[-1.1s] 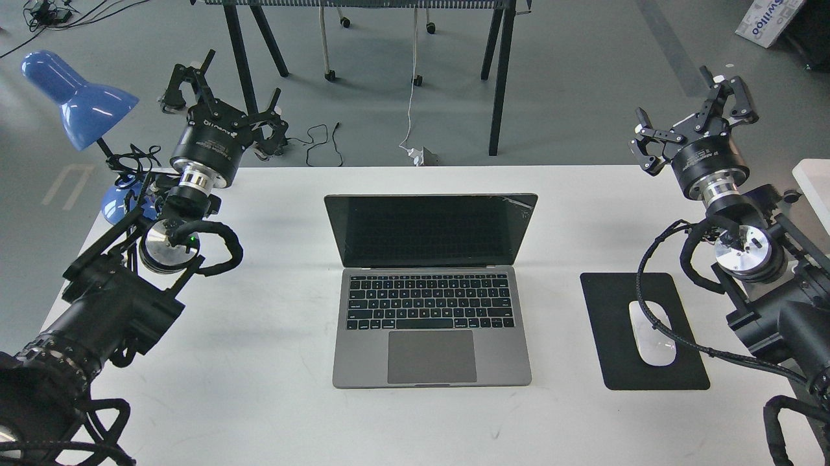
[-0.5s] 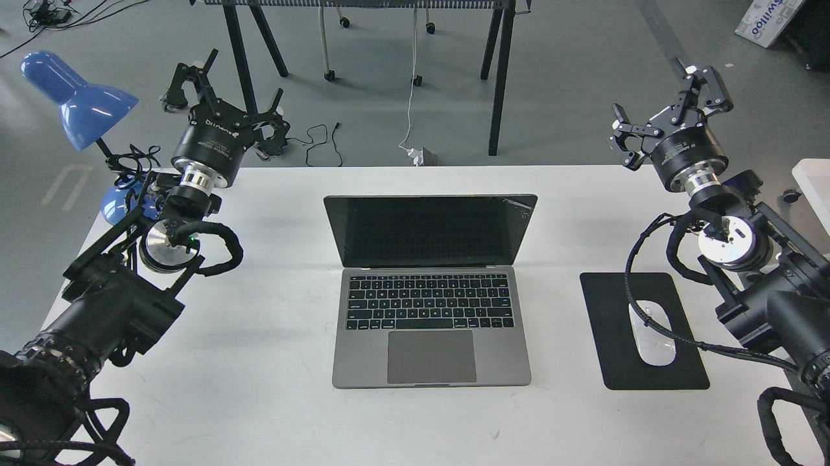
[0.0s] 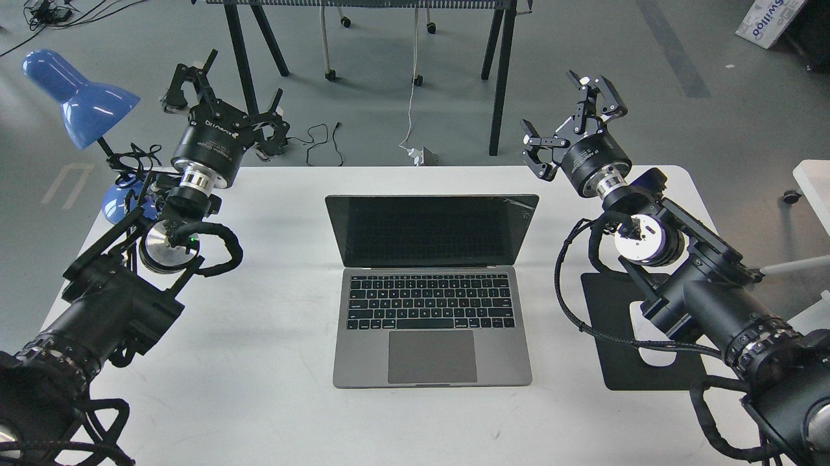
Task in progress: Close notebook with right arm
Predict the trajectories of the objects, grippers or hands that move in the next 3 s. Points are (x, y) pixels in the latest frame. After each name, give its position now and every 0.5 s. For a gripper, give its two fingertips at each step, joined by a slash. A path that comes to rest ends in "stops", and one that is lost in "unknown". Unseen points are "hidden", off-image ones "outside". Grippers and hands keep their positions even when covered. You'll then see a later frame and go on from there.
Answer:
grey laptop: (432, 290) (432, 298) (432, 325) stops
robot's right gripper: (568, 75)/(525, 119) (540, 103)/(499, 150) (527, 164)/(497, 214) (492, 222)/(478, 272) (484, 267)/(479, 314) (490, 275)/(486, 322) (551, 165)/(524, 213)

